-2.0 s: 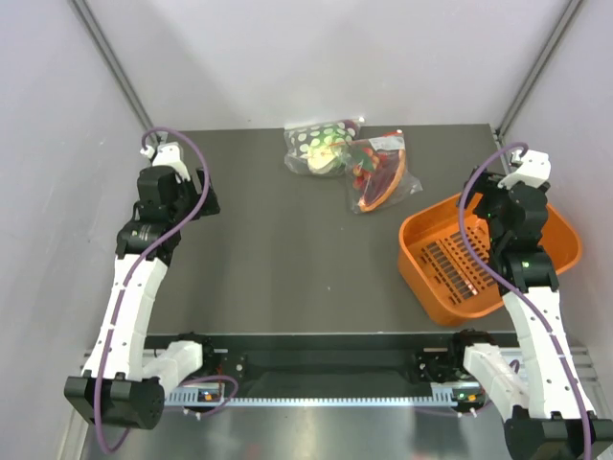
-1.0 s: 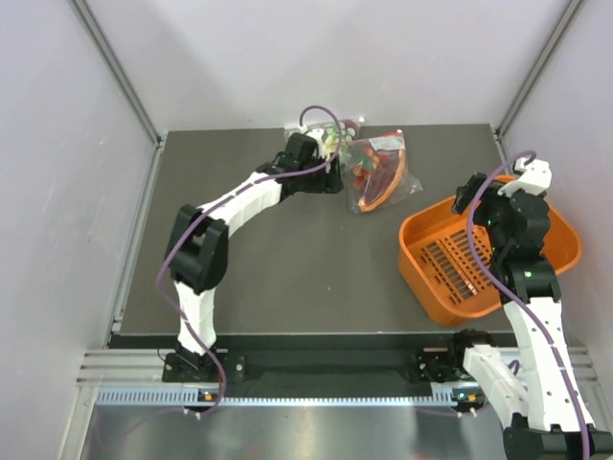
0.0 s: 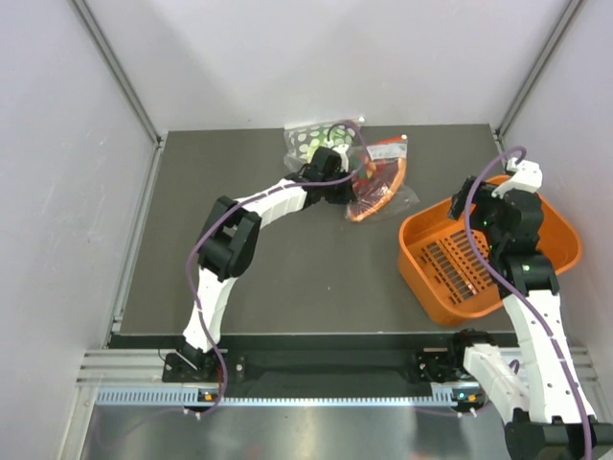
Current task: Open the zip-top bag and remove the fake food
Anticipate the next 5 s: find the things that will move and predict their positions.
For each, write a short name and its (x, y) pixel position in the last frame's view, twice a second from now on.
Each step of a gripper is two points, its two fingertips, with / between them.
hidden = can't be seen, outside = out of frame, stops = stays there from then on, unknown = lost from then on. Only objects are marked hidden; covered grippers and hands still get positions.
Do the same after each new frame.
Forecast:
clear zip-top bag with orange zipper: (380, 181) (340, 214) (319, 239) (313, 251) (312, 255) (311, 256) (312, 255) (320, 257) (320, 258) (314, 262) (296, 260)
fake meat slab with orange rind: (379, 190) (339, 220) (317, 247) (312, 259) (310, 262) (310, 263) (316, 262) (329, 265) (331, 265) (329, 266) (309, 259)
fake red fruit bunch with leaves: (363, 173) (324, 202) (301, 230) (294, 241) (292, 245) (288, 249) (289, 258) (301, 271) (306, 273) (315, 282) (292, 280)
robot's left gripper: (355, 200)/(355, 200) (317, 225)/(317, 225) (290, 263)/(290, 263) (285, 277)/(285, 277) (285, 281)/(285, 281) (272, 254)/(295, 256) (284, 197)/(306, 203) (300, 194)/(314, 201) (315, 221)/(316, 222) (306, 228)/(306, 228) (304, 234)/(304, 234)
robot's right gripper: (456, 196)/(493, 205) (412, 182)/(446, 181) (346, 192)/(373, 188) (324, 215)/(348, 214) (313, 212)/(319, 211) (321, 213)/(321, 213) (320, 212)/(320, 212) (322, 220)/(322, 220) (321, 220)/(321, 220) (329, 226)/(336, 217) (323, 216)/(331, 206)

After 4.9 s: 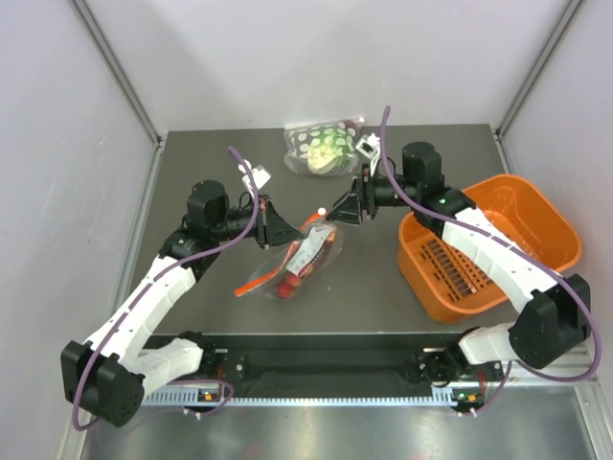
fake red fruit bunch with leaves: (292, 280) (294, 278) (294, 274) (296, 274) (289, 271) (287, 272) (288, 273) (287, 272) (287, 274) (287, 276) (281, 273)
robot's left gripper: (304, 234)/(304, 234) (305, 231)/(305, 231) (304, 223)/(304, 223) (305, 223)/(305, 223) (299, 222)/(307, 224) (313, 192)/(323, 195) (320, 200)/(325, 201) (320, 206)/(323, 208) (322, 207)/(323, 207) (320, 210)/(320, 210) (316, 208)/(316, 208)
robot's right gripper: (325, 216)/(333, 206) (310, 221)/(315, 212) (309, 221)/(312, 214) (307, 227)/(310, 221) (310, 219)/(310, 219) (313, 225)/(313, 225) (313, 226)/(313, 226) (312, 224)/(312, 224) (309, 228)/(309, 228) (309, 228)/(310, 228) (314, 221)/(321, 210)

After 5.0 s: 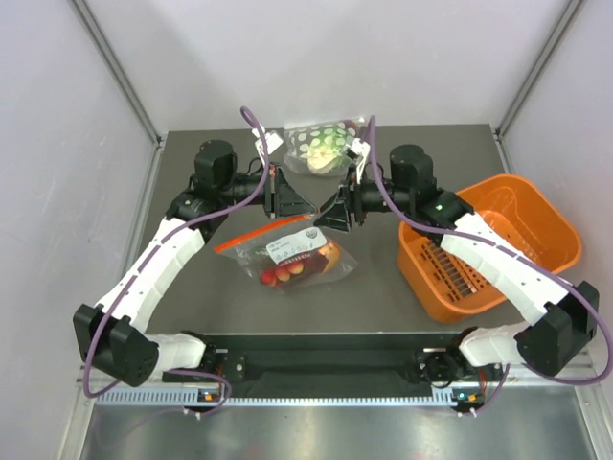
clear zip-top bag with orange zipper: (286, 254) (286, 254) (286, 253) (285, 253) (284, 254) (287, 254) (285, 257) (285, 256) (287, 254) (303, 240) (308, 238)
fake meat slab with orange rind: (306, 263) (306, 263) (305, 262) (304, 262) (305, 260) (307, 258) (305, 259) (306, 259) (308, 257) (324, 243) (327, 240)
fake red fruit bunch with leaves: (281, 273) (281, 273) (280, 272) (279, 271) (281, 274) (283, 272) (283, 277) (284, 275) (286, 274) (302, 262) (307, 262)
robot's left gripper: (316, 208)/(316, 208) (315, 208)/(315, 208) (310, 205)/(310, 205) (306, 208)/(306, 208) (300, 209)/(300, 209) (298, 215)/(298, 215) (297, 215)/(297, 215) (299, 211)/(299, 211) (297, 210)/(297, 210) (294, 213)/(294, 213) (292, 216)/(292, 216)
robot's right gripper: (314, 220)/(321, 209) (308, 222)/(312, 211) (303, 219)/(303, 218) (303, 218)/(303, 218) (303, 216)/(303, 216) (305, 217)/(305, 217) (299, 218)/(303, 209) (291, 230)/(293, 224) (295, 224)/(295, 224) (314, 206)/(314, 206) (321, 198)/(321, 198)

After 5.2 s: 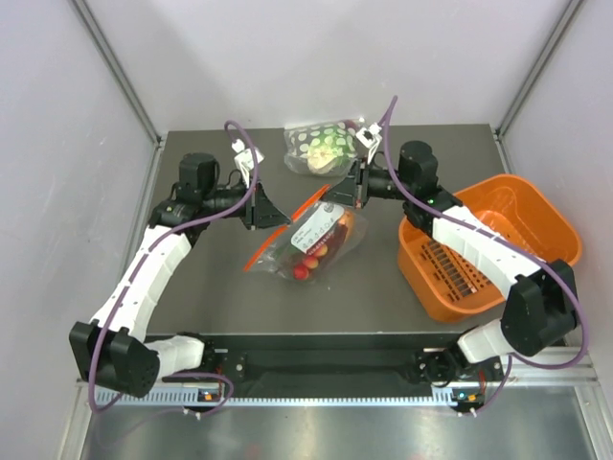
clear zip-top bag with orange zipper: (309, 238) (317, 224) (324, 210) (326, 203) (326, 199) (298, 219) (299, 223) (300, 224) (301, 224) (302, 218) (302, 212)
fake meat slab with orange rind: (328, 240) (332, 223) (335, 211) (336, 204) (333, 199) (298, 219) (297, 223) (297, 225) (298, 225) (298, 219) (298, 214)
fake red fruit bunch with leaves: (308, 263) (315, 248) (322, 235) (325, 227) (326, 221) (314, 239) (313, 242) (313, 242) (314, 240) (315, 237) (316, 235)
robot's left gripper: (290, 220)/(290, 220) (287, 229)/(287, 229) (285, 234)/(285, 234) (284, 234)/(284, 234) (291, 228)/(291, 228) (302, 222)/(302, 222) (303, 223)/(303, 223) (303, 226)/(303, 226) (298, 227)/(301, 228) (260, 215)/(276, 214) (245, 214)/(263, 203)
robot's right gripper: (321, 194)/(321, 194) (325, 176)/(325, 176) (331, 161)/(331, 161) (336, 155)/(336, 155) (339, 152)/(352, 152) (312, 173)/(326, 172) (292, 191)/(303, 189) (284, 216)/(292, 214) (288, 222)/(288, 222) (305, 199)/(305, 199) (309, 204)/(309, 204)

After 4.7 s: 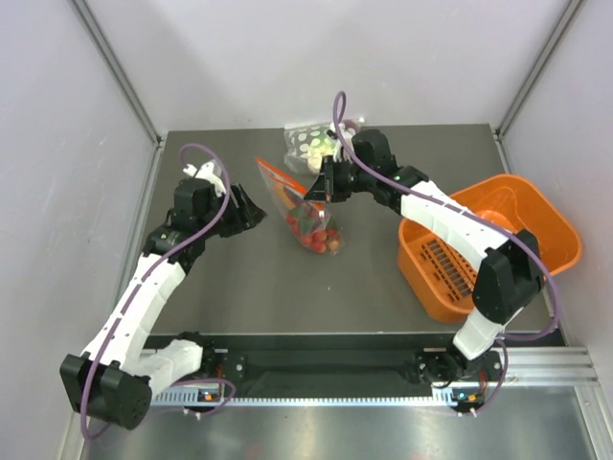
clear zip-top bag with orange zipper: (303, 210) (301, 215) (301, 217) (302, 220) (305, 226) (305, 225) (306, 224) (306, 225) (306, 225) (306, 224) (311, 217)
fake meat slab with orange rind: (299, 211) (297, 216) (297, 219) (298, 222) (303, 230) (304, 229) (304, 228) (304, 228) (304, 228) (304, 227) (309, 215)
robot's left gripper: (247, 220)/(265, 214) (249, 211)/(265, 199) (252, 205)/(266, 192) (258, 206)/(269, 196) (272, 200)/(272, 200) (274, 198)/(274, 198) (275, 198)/(275, 198) (276, 198)/(276, 198) (276, 199)/(276, 199) (276, 199)/(276, 199) (269, 192)/(269, 192)
robot's right gripper: (306, 198)/(306, 198) (309, 206)/(309, 206) (307, 208)/(307, 208) (304, 214)/(304, 214) (296, 208)/(303, 206) (288, 202)/(297, 199) (288, 206)/(297, 203) (287, 191)/(295, 188) (286, 201)/(295, 198) (291, 202)/(291, 202) (322, 176)/(322, 176)

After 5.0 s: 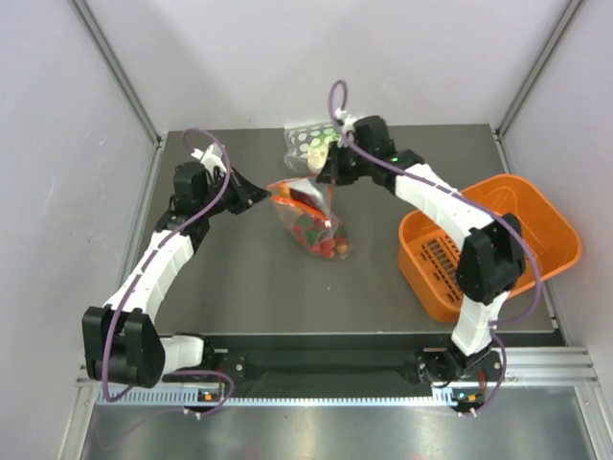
clear zip-top bag with orange zipper: (311, 217) (315, 217) (318, 218) (324, 221) (328, 224) (329, 225) (332, 226) (334, 228) (322, 228) (316, 228) (314, 230)
fake meat slab with orange rind: (308, 215) (321, 218) (325, 220) (327, 223) (330, 225) (331, 226) (333, 227) (336, 228) (326, 225) (322, 224) (320, 226)
fake red fruit bunch with leaves: (324, 240) (334, 237) (340, 237) (341, 238) (342, 240) (343, 240) (345, 240) (337, 238) (313, 232) (304, 231) (302, 233)
robot's left gripper: (269, 193)/(269, 193) (274, 195)/(274, 195) (256, 192)/(266, 191) (306, 210)/(316, 210) (312, 225)/(322, 227) (308, 236)/(318, 240) (313, 241)/(325, 246) (313, 244)/(313, 244) (289, 231)/(289, 231) (280, 231)/(280, 231) (279, 232)/(279, 232)
robot's right gripper: (319, 180)/(319, 180) (323, 174)/(323, 174) (311, 188)/(311, 188) (309, 191)/(309, 191) (310, 196)/(310, 196) (310, 196)/(310, 196) (310, 196)/(310, 196) (310, 196)/(310, 196) (324, 206)/(339, 205) (325, 227)/(345, 224) (317, 241)/(339, 235)

